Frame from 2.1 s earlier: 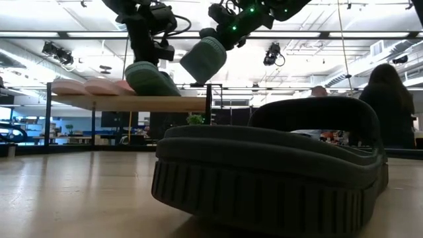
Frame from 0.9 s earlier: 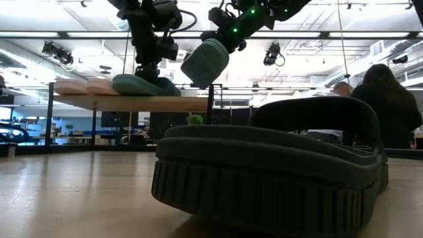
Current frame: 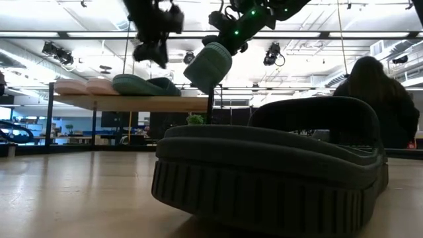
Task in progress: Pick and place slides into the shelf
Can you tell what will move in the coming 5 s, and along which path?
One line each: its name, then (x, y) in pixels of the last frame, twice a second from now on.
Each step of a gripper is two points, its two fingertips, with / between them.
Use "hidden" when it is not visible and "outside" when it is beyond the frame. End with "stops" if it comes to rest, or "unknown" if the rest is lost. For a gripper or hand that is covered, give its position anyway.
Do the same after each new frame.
green slide sandal: (208, 67) (222, 44) (225, 44) (225, 45) (224, 44) (220, 41) (221, 41) (224, 44) (233, 52) (227, 55) (198, 61)
robot's left gripper: (167, 62)/(165, 68) (191, 68)/(191, 68) (201, 97)/(201, 97) (190, 102)/(190, 102) (180, 100)/(180, 100) (183, 101)/(183, 101) (184, 102)/(184, 102) (188, 97)/(192, 101) (193, 87)/(197, 93) (175, 41)/(179, 49) outside/(159, 2)
robot's right gripper: (206, 62)/(206, 62) (223, 38)/(224, 37) (224, 39)/(225, 39) (225, 40)/(225, 39) (224, 40)/(225, 39) (216, 37)/(216, 37) (216, 38)/(216, 38) (224, 42)/(224, 42) (236, 51)/(236, 50) (222, 49)/(222, 49) (194, 51)/(194, 51)

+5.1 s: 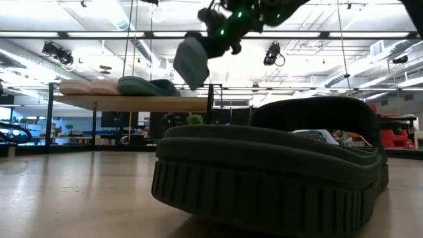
green slide sandal: (192, 63) (191, 83) (194, 83) (196, 75) (192, 73) (193, 80) (194, 84) stops
robot's left gripper: outside/(158, 2) (152, 4)/(158, 8) (152, 4)/(158, 9) (149, 10)/(155, 14) (151, 17)/(156, 19) (150, 17)/(155, 20) (150, 18)/(155, 21) (149, 21)/(154, 23) (149, 22)/(154, 25) (153, 27)/(157, 29) (176, 66)/(176, 66)
robot's right gripper: (194, 57)/(195, 57) (198, 85)/(198, 84) (192, 78)/(197, 77) (191, 65)/(199, 63) (191, 74)/(199, 73) (188, 70)/(195, 68) (189, 78)/(196, 76) (184, 75)/(193, 73) (181, 70)/(190, 67) (195, 33)/(201, 33) (217, 22)/(218, 22)

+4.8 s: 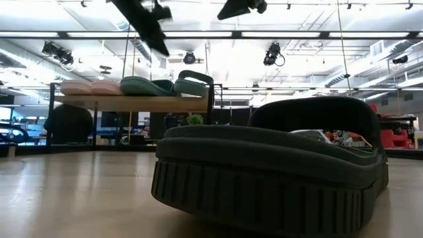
green slide sandal: (150, 87) (150, 87) (150, 86) (151, 86) (154, 87) (154, 87) (152, 87) (158, 87) stops
wooden shoe shelf with black frame: (133, 109) (134, 109) (135, 109) (138, 109) (141, 109) (142, 109) (139, 109) (143, 109) stops
pink slide sandal: (81, 88) (81, 88) (82, 88) (85, 88) (88, 89) stops
pink slide sandal: (111, 88) (111, 88) (111, 88) (114, 88) (118, 89) stops
robot's left gripper: (168, 55)/(168, 55) (180, 80)/(180, 80) (187, 83)/(187, 83) (186, 99)/(186, 99) (187, 97)/(187, 97) (182, 101)/(182, 101) (171, 105)/(171, 105) (160, 91)/(160, 91) (170, 79)/(170, 80) (182, 72)/(183, 73) (190, 80)/(190, 80)
robot's right gripper: (217, 18)/(218, 19) (220, 41)/(220, 41) (212, 72)/(212, 72) (202, 65)/(202, 65) (195, 73)/(195, 73) (203, 87)/(203, 87) (207, 91)/(207, 91) (207, 90)/(207, 90) (201, 82)/(202, 82) (201, 60)/(204, 61) (204, 38)/(207, 40)

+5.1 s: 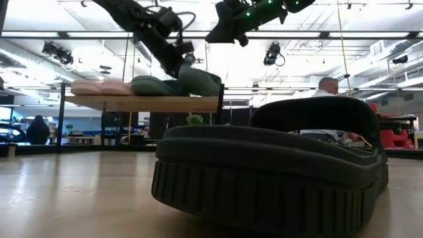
green slide sandal: (200, 81) (205, 77) (202, 83) (202, 84) (202, 88) (206, 89) stops
wooden shoe shelf with black frame: (143, 109) (149, 108) stops
pink slide sandal: (90, 88) (95, 88) stops
robot's left gripper: (192, 85)/(192, 85) (197, 89)/(197, 89) (188, 95)/(188, 95) (188, 95)/(188, 95) (185, 91)/(185, 91) (178, 88)/(178, 89) (179, 75)/(179, 75) (178, 67)/(179, 68) (177, 69)/(179, 71) (174, 72)/(175, 72) (154, 64)/(154, 64)
robot's right gripper: (205, 39)/(207, 41) (207, 44)/(209, 46) (205, 61)/(206, 63) (194, 75)/(194, 75) (196, 93)/(196, 93) (202, 101)/(202, 101) (199, 96)/(199, 96) (190, 86)/(191, 86) (198, 43)/(200, 46) (224, 36)/(224, 40) (228, 37)/(228, 41)

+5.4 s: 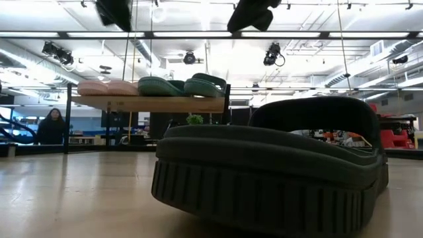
black slide sandal: hidden hidden hidden hidden hidden hidden (48, 110) (90, 113) (111, 96) (107, 69) (81, 82)
robot's left gripper: (131, 31)/(131, 30) outside outside outside outside outside (72, 97)/(71, 98) (110, 101)/(110, 102) (123, 101)/(123, 101) (135, 43)/(135, 43) (107, 91)/(107, 91)
robot's right gripper: (229, 28)/(229, 31) (231, 19)/(231, 22) (241, 57)/(241, 60) (249, 72)/(249, 74) (248, 71)/(248, 73) (248, 71)/(248, 73) (244, 71)/(244, 73) (245, 72)/(245, 74) (247, 73)/(247, 75) stops

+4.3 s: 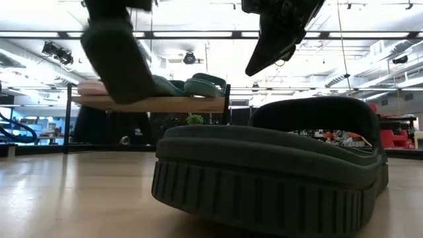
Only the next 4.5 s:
black slide sandal: (118, 63) (92, 77) (74, 119) (73, 137) (86, 140) (98, 141) (93, 142) stops
robot's left gripper: (128, 65)/(128, 65) (123, 58)/(123, 58) (94, 114)/(94, 114) (91, 131)/(91, 132) (96, 125)/(96, 126) (109, 126)/(109, 126) (102, 129)/(102, 132) (100, 126)/(100, 135) (82, 125)/(83, 127) (58, 133)/(58, 133)
robot's right gripper: (247, 73)/(248, 74) (248, 73)/(248, 75) (249, 72)/(249, 73) (249, 72)/(249, 73) (245, 69)/(245, 71) (240, 67)/(240, 69) stops

